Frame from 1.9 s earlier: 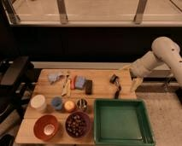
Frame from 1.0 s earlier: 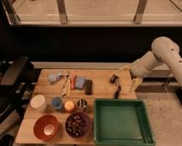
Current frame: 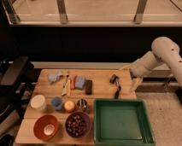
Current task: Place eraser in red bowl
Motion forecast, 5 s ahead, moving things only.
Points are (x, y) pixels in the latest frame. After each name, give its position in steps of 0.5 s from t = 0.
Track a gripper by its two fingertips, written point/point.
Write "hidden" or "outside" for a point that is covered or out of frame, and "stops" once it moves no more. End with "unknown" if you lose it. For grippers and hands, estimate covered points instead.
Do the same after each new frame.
robot's right gripper: (131, 92)/(119, 73) (134, 88)/(121, 70) (131, 80)/(114, 67) (123, 81)/(107, 69) (123, 81)/(106, 69) (108, 83)/(90, 73) (97, 87)/(80, 79) (97, 87)/(80, 79) (99, 86)/(81, 81) (101, 86)/(85, 82) (101, 86)/(85, 83)

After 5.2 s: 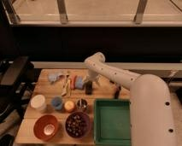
black eraser: (89, 87) (89, 87) (89, 87) (90, 87) (89, 88) (89, 88) (88, 88) (86, 80) (82, 74) (72, 77) (59, 84)
blue sponge: (80, 83) (81, 82) (83, 82) (83, 82) (83, 82) (83, 82) (82, 82) (69, 77) (65, 82) stops
robot's right gripper: (100, 86)/(84, 83) (100, 88)/(85, 84) (102, 86)/(87, 82) (101, 87)/(85, 83) (95, 87)/(88, 85) (92, 87)/(91, 87) (92, 87)/(91, 86) (91, 78)/(90, 78) (90, 72)/(89, 71) (78, 75)/(77, 74) (63, 84)/(62, 83)

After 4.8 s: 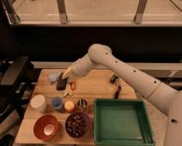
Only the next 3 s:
black eraser: (62, 82) (54, 87) (51, 93) (47, 98) (42, 107) (40, 114) (42, 118)
robot's right gripper: (69, 80)/(68, 79) (62, 85)/(60, 84) (61, 85)/(60, 84) (57, 91)/(56, 91) (50, 103)/(48, 103) (48, 112)/(39, 110) (53, 115)/(37, 112)

